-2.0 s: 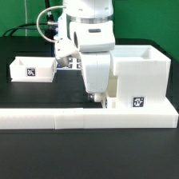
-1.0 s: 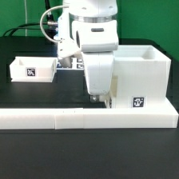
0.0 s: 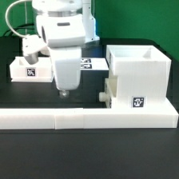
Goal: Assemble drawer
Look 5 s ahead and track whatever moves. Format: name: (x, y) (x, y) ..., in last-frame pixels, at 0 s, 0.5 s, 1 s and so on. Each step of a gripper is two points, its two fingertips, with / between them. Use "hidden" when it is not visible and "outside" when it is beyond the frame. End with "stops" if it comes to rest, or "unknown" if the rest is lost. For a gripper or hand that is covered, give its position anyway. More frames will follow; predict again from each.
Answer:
gripper: (63, 96)/(58, 81) (45, 71)/(45, 63) (47, 70)/(48, 63) (42, 69)/(51, 63) (33, 64)/(52, 60) (30, 61)/(55, 59) (32, 62)/(57, 62) (37, 68)/(62, 68) (38, 72)/(62, 72) (42, 72)/(58, 72) (49, 72)/(51, 72)

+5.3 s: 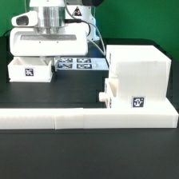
white drawer tray with knob and markers: (31, 69) (39, 65) (45, 65) (47, 66) (52, 67) (60, 67) (63, 68) (67, 73) (72, 76) (77, 78) (84, 79)
gripper: (49, 72)/(51, 72) (58, 67)/(60, 67) (64, 66)/(66, 66) (62, 67)/(64, 67) (64, 65)/(65, 65) (64, 64)/(64, 64) (63, 65)/(64, 64) (67, 68)/(67, 67) (73, 71)/(73, 70) (76, 73)/(76, 72) (79, 74)/(79, 73)

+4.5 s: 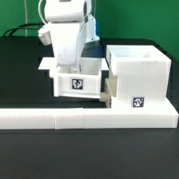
white drawer tray with knob and markers: (77, 78) (84, 79) (84, 79) (86, 79) (90, 78) (93, 79) (93, 79) (93, 79) (93, 79) (94, 79) (99, 79)
gripper: (76, 73)/(76, 72) (79, 74)/(79, 73) (79, 74)/(79, 74) (80, 75)/(80, 74) (84, 74)/(85, 73) (87, 75)/(87, 74) (87, 75)/(87, 74) (85, 75)/(85, 74) (85, 75)/(85, 74) (84, 75)/(84, 74) (91, 75)/(91, 74)

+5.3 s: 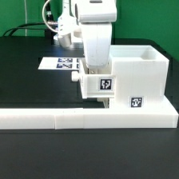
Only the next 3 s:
white drawer tray with knob and markers: (103, 79) (103, 79) (103, 79) (103, 79) (103, 79) (113, 78) (131, 78)
gripper: (92, 75)/(92, 74) (93, 76)/(92, 73) (94, 62)/(91, 52) (68, 57)/(64, 47) (63, 68)/(58, 56) (76, 78)/(72, 64) (95, 79)/(91, 64)

